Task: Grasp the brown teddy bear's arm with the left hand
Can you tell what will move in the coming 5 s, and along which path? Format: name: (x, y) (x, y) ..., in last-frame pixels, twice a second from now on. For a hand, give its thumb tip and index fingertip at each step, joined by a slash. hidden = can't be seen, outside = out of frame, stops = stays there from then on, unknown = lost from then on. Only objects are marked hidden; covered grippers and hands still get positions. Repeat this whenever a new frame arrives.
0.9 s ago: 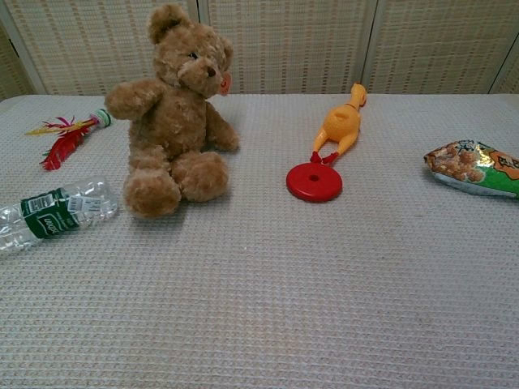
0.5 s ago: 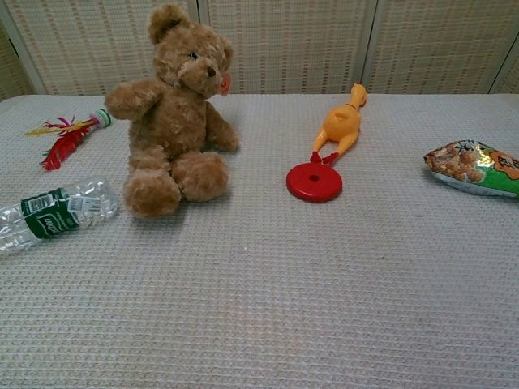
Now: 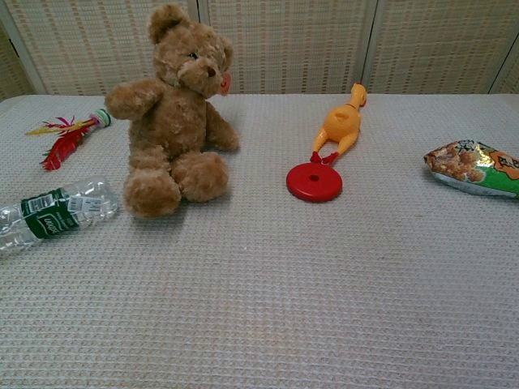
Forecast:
left five-fingered robot hand: outside (47, 150)/(47, 94) (83, 133)/(78, 88) (112, 119)/(105, 87) (126, 123)/(116, 90) (142, 121)/(125, 87) (144, 116)/(124, 90) (124, 109)/(113, 87) (123, 113)/(114, 88) (122, 131)/(114, 106) (121, 126)/(111, 100)

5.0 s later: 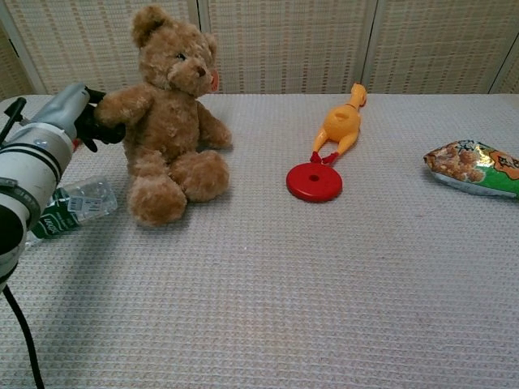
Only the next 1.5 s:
left five-fingered robot hand: (121, 126)/(111, 100) (121, 119)/(112, 92) (103, 123)/(109, 86) (0, 166)/(14, 128)

